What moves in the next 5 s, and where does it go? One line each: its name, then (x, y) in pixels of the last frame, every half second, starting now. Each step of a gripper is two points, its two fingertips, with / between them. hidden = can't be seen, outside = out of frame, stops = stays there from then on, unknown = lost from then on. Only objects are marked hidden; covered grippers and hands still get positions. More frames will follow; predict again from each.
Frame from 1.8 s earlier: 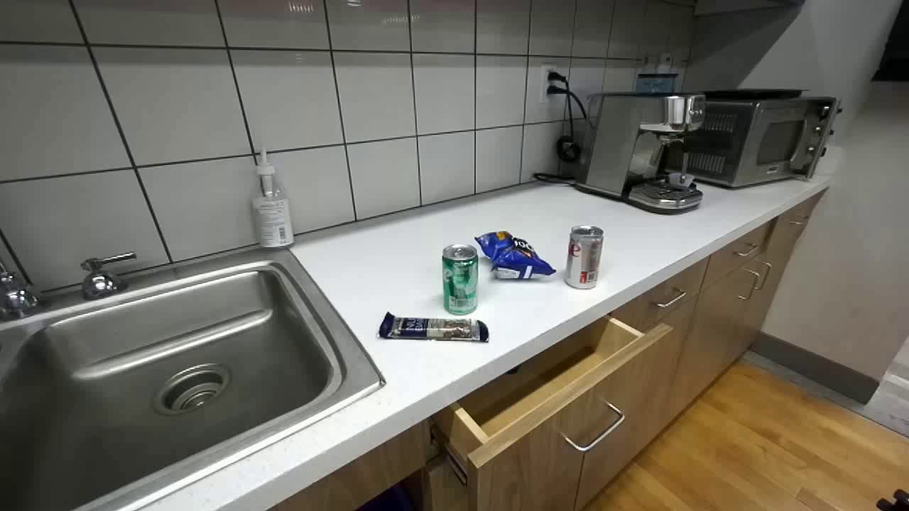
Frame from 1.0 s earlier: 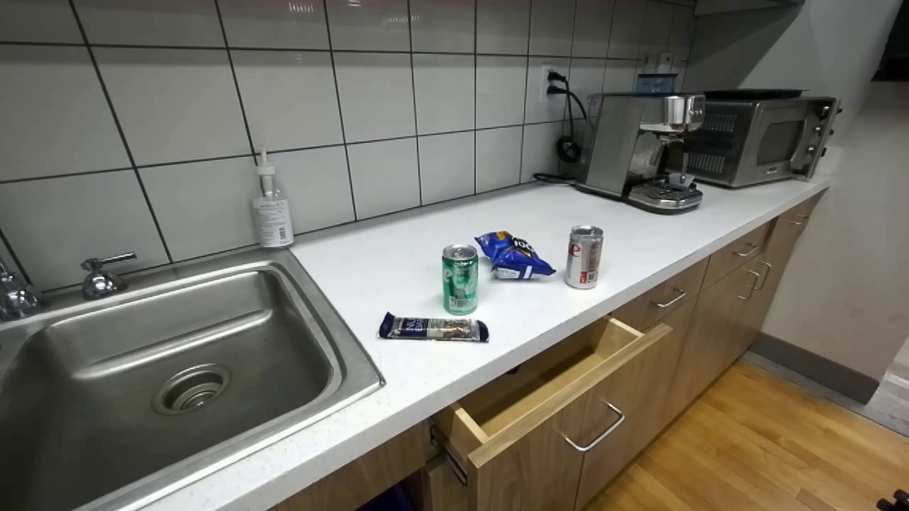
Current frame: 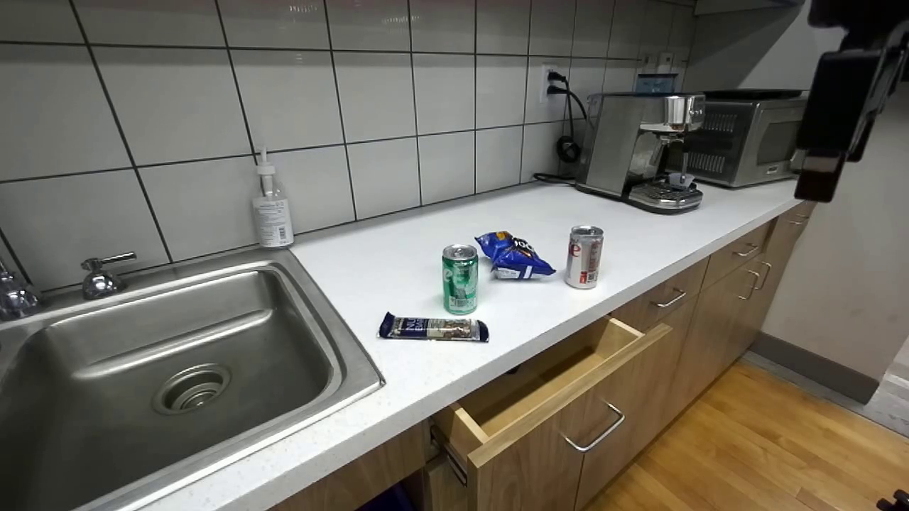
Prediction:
gripper: (836, 159)/(814, 196) (762, 206)/(740, 242) (699, 253)/(677, 291) (695, 258)/(672, 295) (695, 258)/(672, 295) (695, 258)/(672, 295) (691, 264)/(668, 301) (659, 292)/(628, 326) (633, 320)/(593, 347) (609, 334)/(568, 359) (593, 348)/(553, 373)

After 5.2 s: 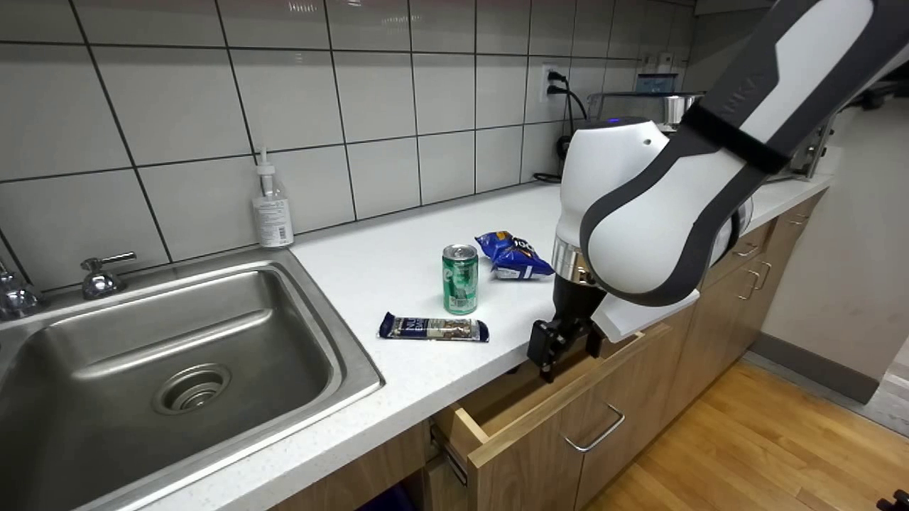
wooden drawer: (523, 383) (523, 383) (523, 383) (526, 385) (529, 387) (535, 392) (554, 406) (573, 419) (577, 421) stops
black bowl: (511, 352) (511, 352) (511, 352) (513, 353) (514, 353) (518, 355) (534, 364) (550, 375) stops
gripper: (589, 353)/(549, 378) (581, 352)/(543, 377) (580, 360)/(543, 386) (582, 368)/(548, 396) (582, 372)/(550, 401) (593, 380)/(561, 410) (612, 397)/(581, 432) (635, 417)/(606, 457) (648, 402)/(618, 443) (664, 351)/(632, 386) (671, 290)/(634, 314)

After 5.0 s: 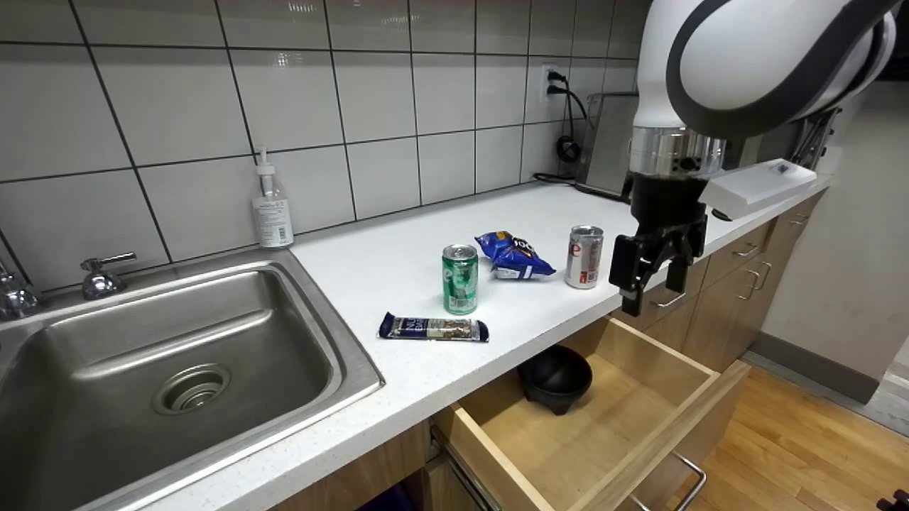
gripper: (671, 290)/(634, 314) (682, 253)/(639, 269) (686, 236)/(638, 246) (680, 233)/(633, 243) (673, 232)/(624, 241) (642, 230)/(592, 236) (621, 231)/(573, 237) (615, 234)/(568, 240) (614, 237)/(568, 244) (610, 239)/(573, 244) (609, 241)/(579, 245)

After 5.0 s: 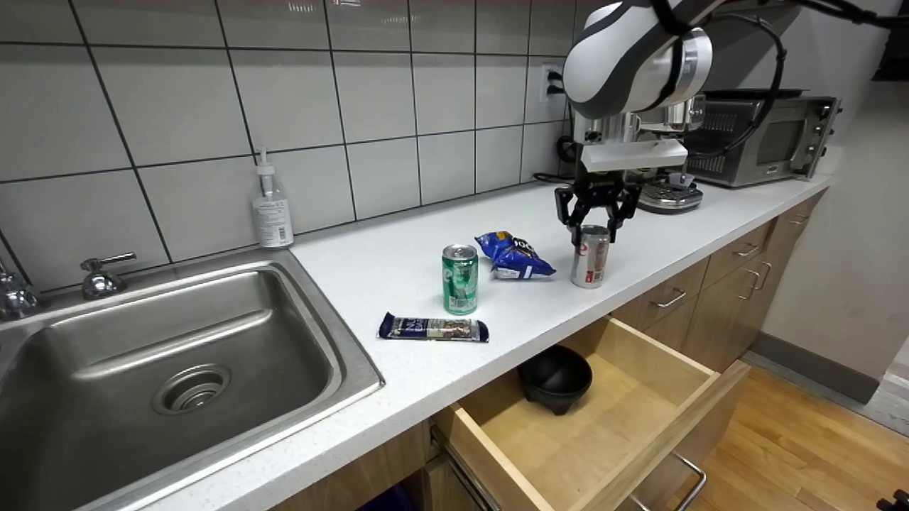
silver soda can: (589, 257) (591, 250) (598, 246) (607, 259) (623, 272) (632, 287) (630, 304) (621, 322) (612, 340) (610, 349) (610, 336)
gripper: (609, 241)/(579, 245) (610, 233)/(580, 237) (617, 229)/(586, 233) (626, 240)/(595, 246) (641, 251)/(610, 260) (653, 267)/(622, 277) (647, 280)/(617, 290) (632, 302)/(602, 313) (625, 323)/(596, 335) (627, 329)/(598, 342) (627, 317)/(597, 329)

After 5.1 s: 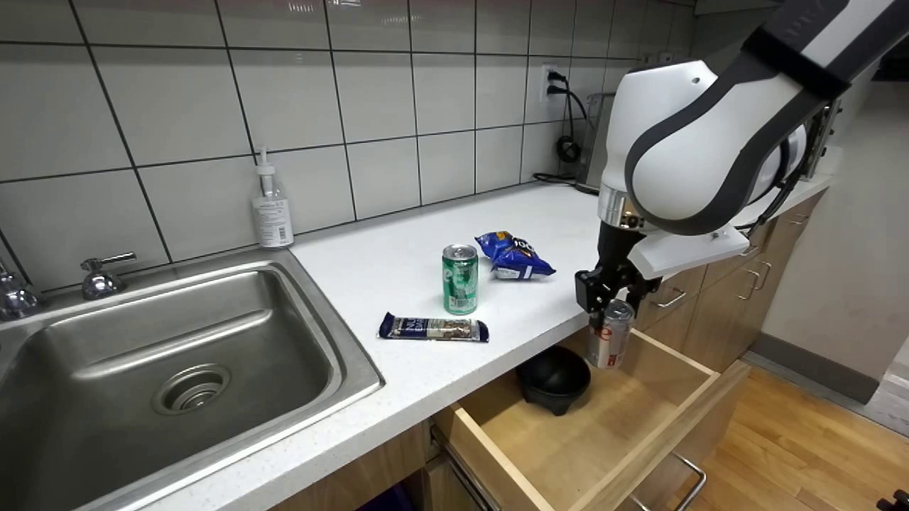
silver soda can: (609, 334) (619, 337) (633, 352) (643, 364) (645, 370) (637, 376) stops
gripper: (627, 315)/(598, 327) (635, 316)/(605, 328) (651, 332)/(621, 344) (662, 342)/(631, 354) (662, 349)/(631, 360) (654, 356)/(623, 366) (651, 360)/(620, 370) (657, 351)/(611, 365) (662, 337)/(615, 352) (678, 308)/(630, 325) (655, 269)/(614, 289)

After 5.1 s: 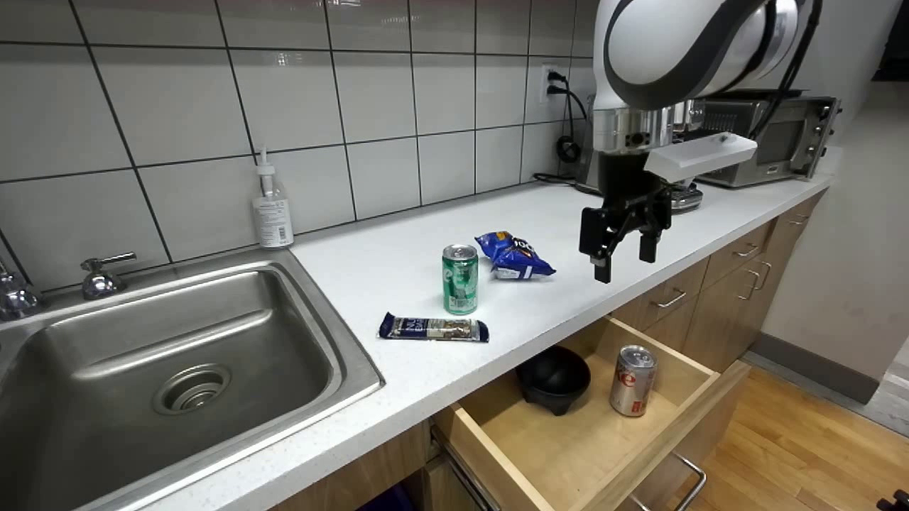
gripper: (644, 261)/(606, 281) (607, 234)/(577, 254) (570, 227)/(544, 247) (563, 227)/(537, 247) (552, 228)/(527, 249) (521, 231)/(498, 253) (499, 235)/(478, 258) (479, 245)/(457, 269) (473, 251)/(452, 275) (470, 253)/(450, 278) (466, 260)/(450, 280)

